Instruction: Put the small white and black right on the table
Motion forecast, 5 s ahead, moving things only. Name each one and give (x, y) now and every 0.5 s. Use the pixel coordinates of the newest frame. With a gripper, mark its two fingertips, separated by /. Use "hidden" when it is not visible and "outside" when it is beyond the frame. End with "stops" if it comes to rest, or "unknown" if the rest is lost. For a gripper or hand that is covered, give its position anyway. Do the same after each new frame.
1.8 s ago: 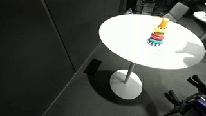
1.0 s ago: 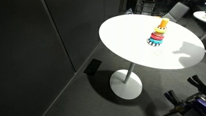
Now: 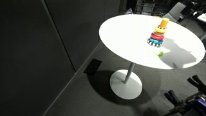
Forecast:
gripper: (191, 21)/(179, 22) (181, 22)/(170, 23) (175, 22)/(163, 24) (172, 24)/(161, 25) (171, 26)/(160, 27) (171, 27)/(160, 27) (168, 28)/(160, 29) (166, 27)/(161, 27) (165, 25)/(165, 25) (167, 23)/(164, 23) (173, 21)/(163, 22)

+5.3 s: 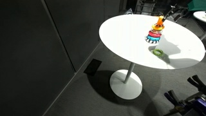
small white and black ring: (159, 25) (159, 25) (159, 25) (159, 25) (159, 25) (160, 25) (161, 22) (164, 14) (168, 7) (172, 11) (176, 16)
gripper: (174, 21)/(163, 22) (173, 22)/(162, 23) (171, 23)/(160, 24) (168, 24)/(158, 25) (167, 24)/(156, 25) (163, 25)/(156, 25) (164, 23)/(157, 24) (167, 19)/(159, 20) (170, 12)/(162, 12) (176, 11)/(168, 11) (182, 17)/(174, 18)

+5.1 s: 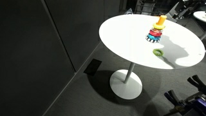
small white and black ring: (176, 16) (175, 24) (175, 31) (173, 35) (172, 42) (171, 47) (178, 57) (181, 58) stops
gripper: (182, 18)/(174, 19) (183, 27)/(175, 28) (180, 32)/(172, 34) (178, 35)/(169, 37) (176, 42)/(168, 44) (176, 47)/(167, 49) (178, 47)/(165, 50) (181, 47)/(168, 51) (187, 43)/(175, 48) (198, 35)/(186, 40) outside/(195, 30)

